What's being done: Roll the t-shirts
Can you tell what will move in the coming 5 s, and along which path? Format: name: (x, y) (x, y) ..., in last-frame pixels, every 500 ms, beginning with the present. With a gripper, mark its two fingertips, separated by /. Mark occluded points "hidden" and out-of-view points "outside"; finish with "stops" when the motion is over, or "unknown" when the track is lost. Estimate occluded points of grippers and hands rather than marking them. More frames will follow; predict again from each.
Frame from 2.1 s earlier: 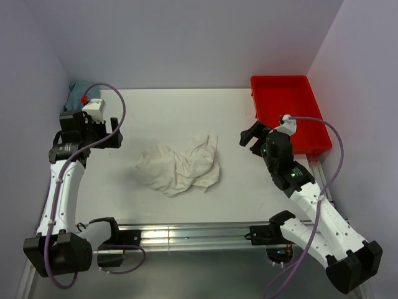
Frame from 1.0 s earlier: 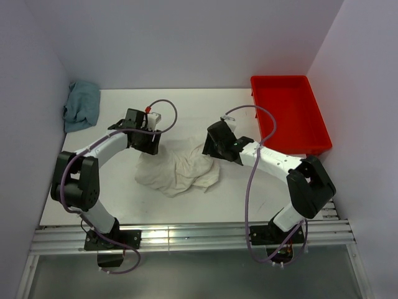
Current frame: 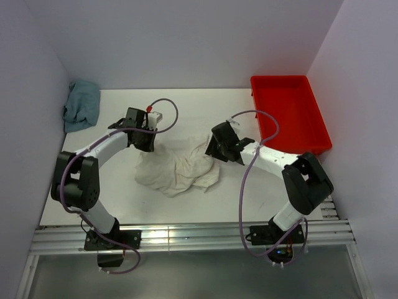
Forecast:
white t-shirt: (180, 168) (178, 147) (178, 113) (175, 118) (175, 146) (180, 154) (180, 154) (180, 154) (180, 154) (180, 154) (184, 153)
robot's left gripper: (154, 150)/(154, 150) (145, 133)/(145, 133) (107, 82)/(107, 82) (108, 110)/(108, 110) (119, 134)/(119, 134) (108, 135)/(124, 137) (108, 150)/(122, 153) (115, 160)/(128, 163) (119, 161)/(127, 162) (124, 162)/(124, 162) (110, 137)/(110, 137)
robot's right gripper: (207, 151)/(216, 155) (207, 133)/(207, 133) (222, 72)/(222, 72) (225, 111)/(225, 111) (207, 122)/(207, 122) (208, 124)/(220, 125) (189, 159)/(199, 160) (183, 170)/(194, 171) (186, 172)/(197, 175) (197, 168)/(197, 168) (229, 145)/(229, 145)

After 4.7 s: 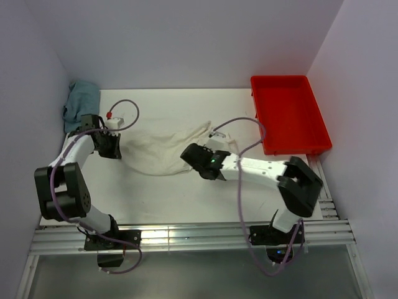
white t-shirt: (179, 153) (187, 153) (200, 152) (198, 155) (197, 158) (197, 158) (197, 158) (199, 156) (202, 152) stops
robot's left gripper: (121, 157)/(121, 157) (100, 129)/(100, 129) (97, 130)/(97, 130) (107, 142)/(107, 142) (107, 142)/(107, 142) (107, 142)/(107, 142) (107, 142)/(107, 142) (109, 143)/(109, 143) (111, 137)/(111, 137) (120, 146)/(120, 146) (124, 132)/(124, 132)
robot's right gripper: (202, 162)/(202, 162) (249, 144)/(249, 144) (262, 117)/(262, 117) (231, 129)/(242, 133) (244, 155)/(249, 158) (243, 160)/(248, 164) (243, 161)/(246, 163) (248, 138)/(248, 138) (266, 113)/(266, 113) (263, 118)/(263, 118) (260, 119)/(260, 119)

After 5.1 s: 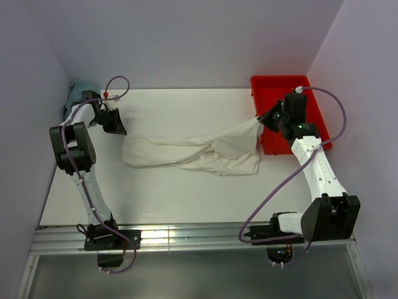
white t-shirt: (201, 151) (201, 151) (201, 151) (201, 151) (201, 151) (201, 151) (201, 151) (200, 150) (198, 139) (188, 106) (177, 66)
robot's left gripper: (126, 133)/(126, 133) (122, 136)/(128, 135) (119, 144)/(125, 143) (123, 146)/(128, 145) (123, 146)/(128, 146) (124, 147)/(128, 146) (126, 148)/(126, 148) (122, 136)/(122, 136) (109, 124)/(109, 124) (82, 64)/(82, 64) (64, 25)/(64, 25)
robot's right gripper: (260, 118)/(260, 118) (259, 118)/(259, 118) (259, 118)/(259, 118) (259, 118)/(259, 118) (259, 118)/(259, 118) (259, 118)/(259, 118) (259, 118)/(259, 118) (259, 119)/(259, 119) (262, 112)/(262, 112) (262, 39)/(262, 39) (255, 4)/(255, 4)

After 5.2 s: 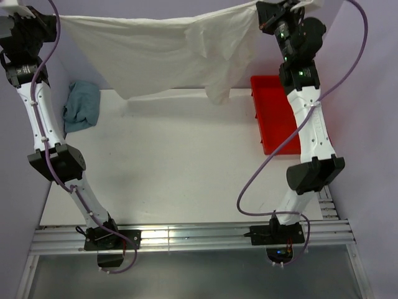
white t-shirt: (173, 51) (185, 107) (178, 144) (180, 146) (180, 142) (181, 139) stops
robot's left gripper: (55, 17)/(55, 17) (75, 109)/(75, 109) (87, 176)/(87, 176) (84, 166)/(84, 166) (102, 145)/(102, 145) (106, 139)/(106, 139) (108, 133)/(108, 133) (109, 133)/(109, 133) (108, 131)/(108, 131) (106, 131)/(108, 131) (97, 122)/(110, 121)
robot's right gripper: (259, 2)/(259, 2) (256, 105)/(256, 105) (248, 171)/(248, 171) (248, 174)/(248, 174) (244, 153)/(244, 153) (246, 151)/(246, 151) (245, 146)/(245, 146) (244, 140)/(244, 140) (245, 141)/(245, 141) (242, 140)/(250, 146) (244, 131)/(255, 138)

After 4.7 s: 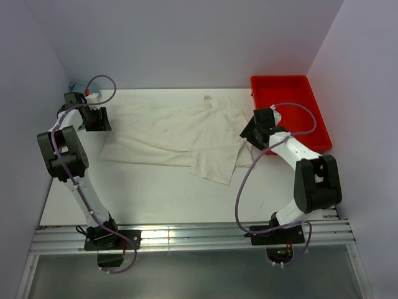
robot's left gripper: (102, 129)/(111, 129) (90, 118)/(103, 118) (86, 126)/(100, 126) (88, 129)/(101, 129) (90, 132)/(103, 132) (93, 134)/(105, 134) (95, 135)/(107, 134) (94, 135)/(107, 135) (94, 135)/(107, 135) (97, 132)/(109, 132) (99, 132)/(110, 132)
robot's right gripper: (243, 136)/(254, 143) (232, 156)/(241, 161) (223, 180)/(231, 183) (223, 177)/(223, 177) (224, 131)/(224, 131) (224, 116)/(224, 116) (223, 118)/(223, 118) (221, 112)/(221, 112) (216, 111)/(226, 116) (215, 131)/(221, 133) (208, 138)/(214, 140)

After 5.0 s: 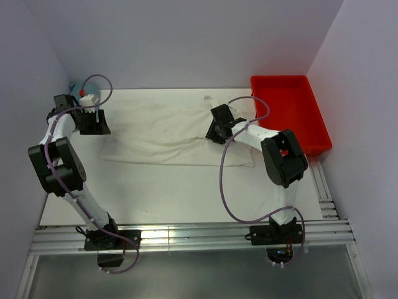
robot's right gripper: (208, 138)/(214, 140) (209, 137)/(215, 140) (210, 136)/(216, 139) (213, 139)/(213, 139) (206, 117)/(206, 117) (203, 119)/(203, 119) (199, 117)/(199, 117) (194, 117)/(197, 117) (199, 116)/(204, 117) (197, 121)/(199, 121) (198, 117)/(200, 117)

